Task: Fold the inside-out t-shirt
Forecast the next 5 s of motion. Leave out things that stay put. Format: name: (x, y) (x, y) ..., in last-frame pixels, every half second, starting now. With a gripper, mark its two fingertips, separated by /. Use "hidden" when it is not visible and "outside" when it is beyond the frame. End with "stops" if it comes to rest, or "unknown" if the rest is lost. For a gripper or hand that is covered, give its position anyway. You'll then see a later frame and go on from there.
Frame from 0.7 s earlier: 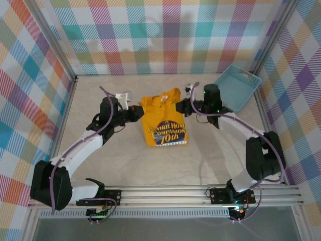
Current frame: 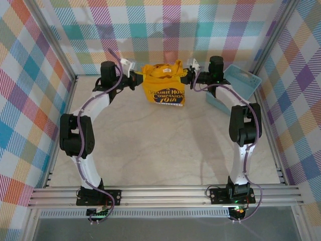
yellow printed t-shirt: (164, 84) (164, 96) (165, 108) (165, 119) stops
robot's left gripper: (144, 75)/(145, 75) (150, 107)/(150, 107) (151, 126)/(151, 126) (151, 114)/(151, 114) (150, 112)/(150, 112) (146, 115)/(148, 114) (144, 108)/(150, 107) (152, 124)/(159, 122) (146, 121)/(153, 119) (149, 111)/(155, 108) (139, 108)/(146, 105)
robot's right gripper: (176, 76)/(176, 76) (178, 104)/(178, 103) (177, 123)/(178, 122) (176, 113)/(176, 113) (178, 111)/(178, 111) (180, 112)/(183, 112) (184, 106)/(191, 105) (174, 120)/(180, 120) (180, 116)/(187, 116) (176, 107)/(183, 107) (184, 100)/(191, 100)

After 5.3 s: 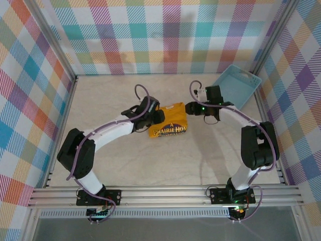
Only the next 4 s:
yellow printed t-shirt: (167, 120) (168, 120) (141, 109) (126, 106) (117, 103) (92, 94) stops
robot's left gripper: (153, 117)/(160, 115) (157, 125)/(165, 123) (122, 112)/(132, 110) (123, 104)/(134, 102) (136, 112)/(145, 111) (111, 99)/(119, 96) (108, 109)/(124, 104) (102, 122)/(119, 121) (103, 120)/(120, 119)
robot's right gripper: (186, 109)/(192, 108) (187, 121)/(193, 121) (190, 118)/(197, 117) (197, 117)/(206, 117) (198, 120)/(207, 120) (199, 122)/(208, 122) (203, 124)/(220, 122) (208, 120)/(224, 117) (209, 118)/(225, 116)

